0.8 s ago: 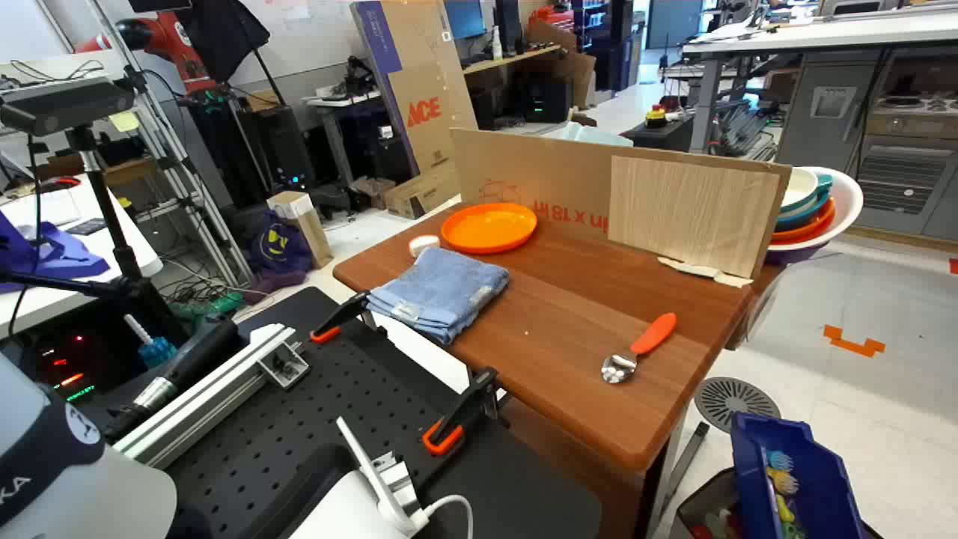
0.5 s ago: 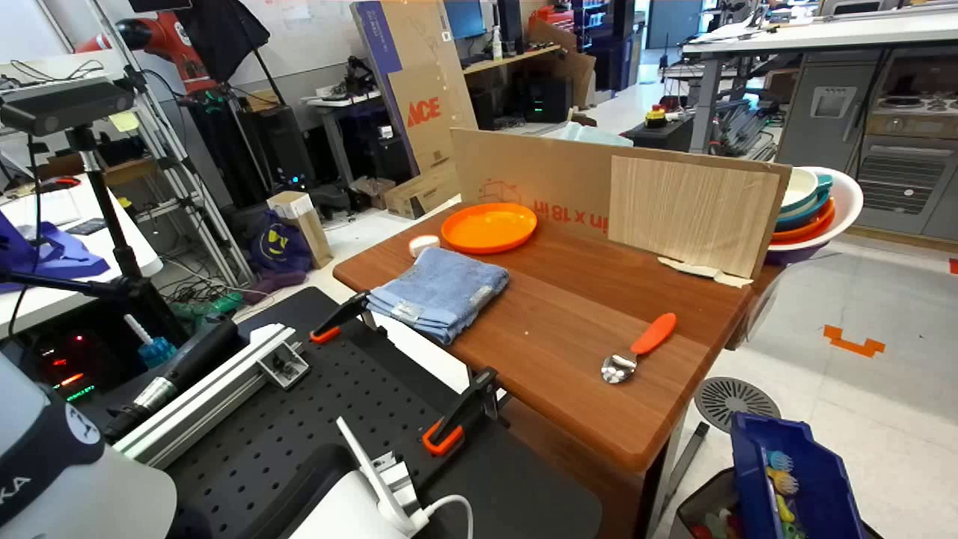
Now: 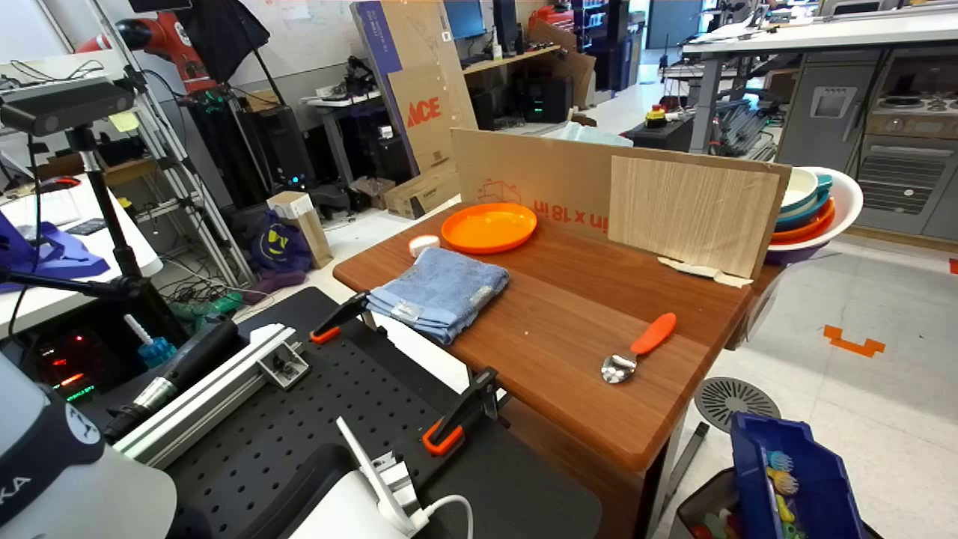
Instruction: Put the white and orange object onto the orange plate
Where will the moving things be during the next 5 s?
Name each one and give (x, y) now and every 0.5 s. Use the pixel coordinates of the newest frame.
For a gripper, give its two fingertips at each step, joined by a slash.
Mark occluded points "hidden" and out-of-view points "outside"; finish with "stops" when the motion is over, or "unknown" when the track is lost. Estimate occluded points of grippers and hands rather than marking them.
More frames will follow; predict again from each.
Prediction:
gripper: (616, 41)/(514, 43) (555, 85)/(472, 80) (498, 149)/(438, 135) (484, 186)/(435, 167) (461, 220)/(420, 202) (441, 234)/(405, 216) (434, 245)/(402, 229) (434, 250)/(403, 235) (435, 252)/(418, 244) (433, 250)/(421, 244) (428, 243)/(416, 238)

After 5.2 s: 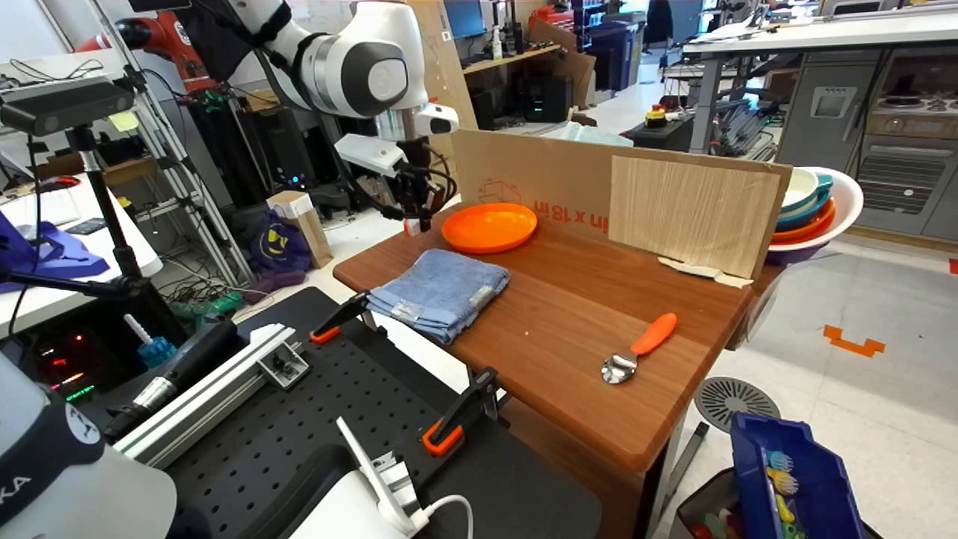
white and orange toy: (416, 225) (425, 180) (453, 166) (470, 182) (486, 204) (491, 218) (494, 224) stops
gripper: (426, 229)/(414, 224) (435, 183)/(422, 178) (468, 170)/(455, 166) (480, 187)/(468, 182) (497, 211)/(484, 206) (500, 223)/(487, 217) (503, 228)/(491, 223) (504, 230)/(492, 225) (508, 232)/(485, 222) (512, 229)/(480, 216) (502, 206)/(470, 194)

